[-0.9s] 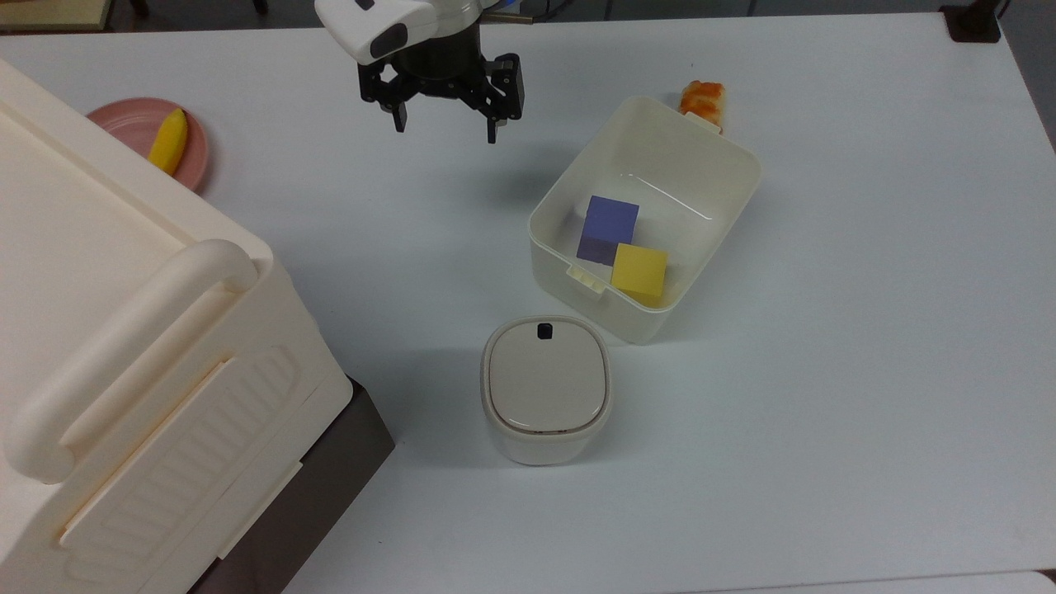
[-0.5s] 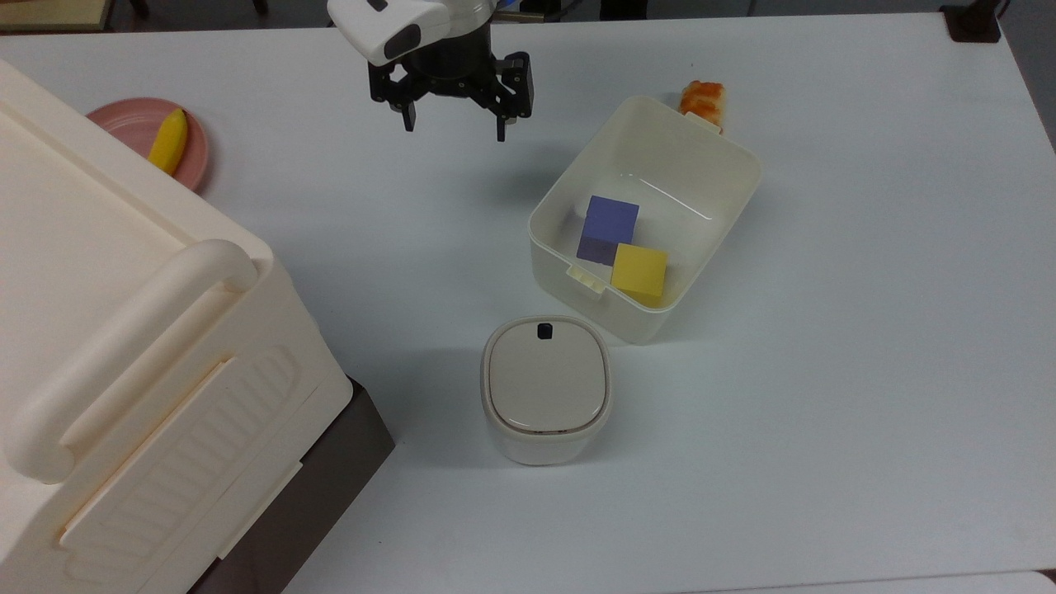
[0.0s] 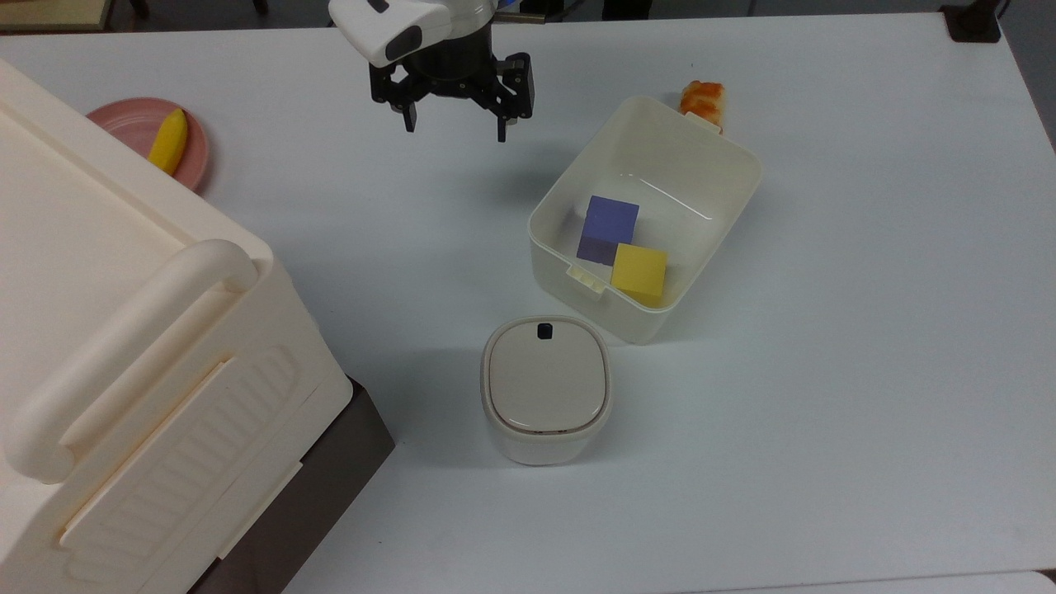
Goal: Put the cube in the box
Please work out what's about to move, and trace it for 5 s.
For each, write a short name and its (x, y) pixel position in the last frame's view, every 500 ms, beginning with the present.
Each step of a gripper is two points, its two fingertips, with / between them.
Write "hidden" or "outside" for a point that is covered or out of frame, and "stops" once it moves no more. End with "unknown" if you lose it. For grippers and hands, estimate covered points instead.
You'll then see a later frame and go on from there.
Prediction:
gripper: (415, 126)/(499, 134) (415, 126)/(499, 135) (417, 126)/(500, 134) (418, 126)/(501, 134) (418, 125)/(501, 133) (424, 122)/(507, 130) (416, 123)/(498, 125) (397, 168)/(470, 156) (403, 226)/(465, 213) (418, 226)/(450, 219) (467, 172)/(508, 165)

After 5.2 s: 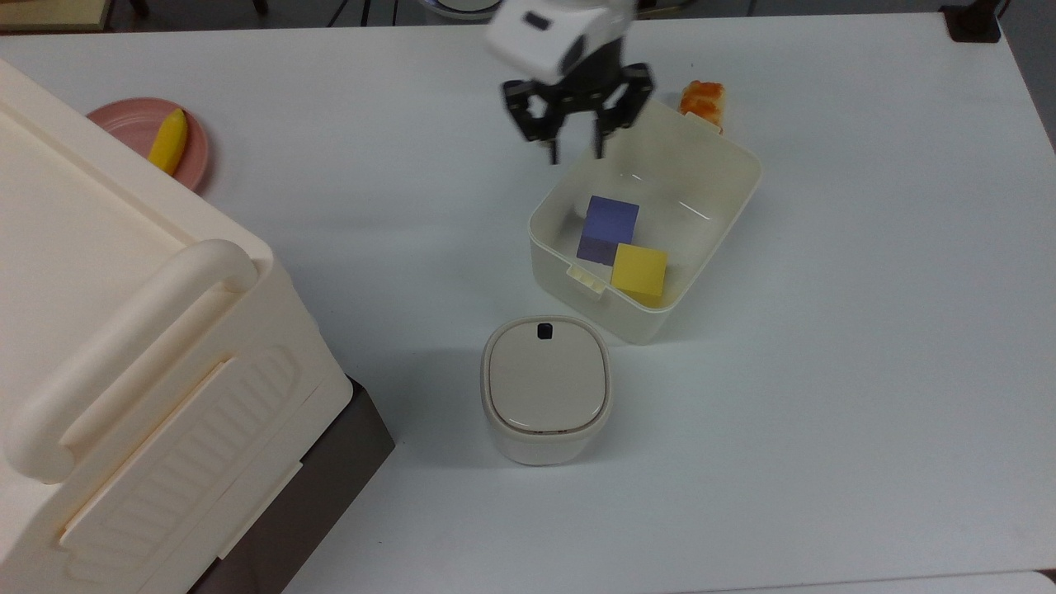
gripper: (549, 157)/(590, 152) (653, 161)/(694, 156) (617, 167)/(693, 160) (456, 161)/(538, 163) (391, 217)/(464, 223) (404, 256)/(463, 260) (408, 235)/(442, 237) (531, 185)/(568, 186) (612, 185)/(664, 187) (525, 155)/(605, 167) (383, 130)/(465, 147)

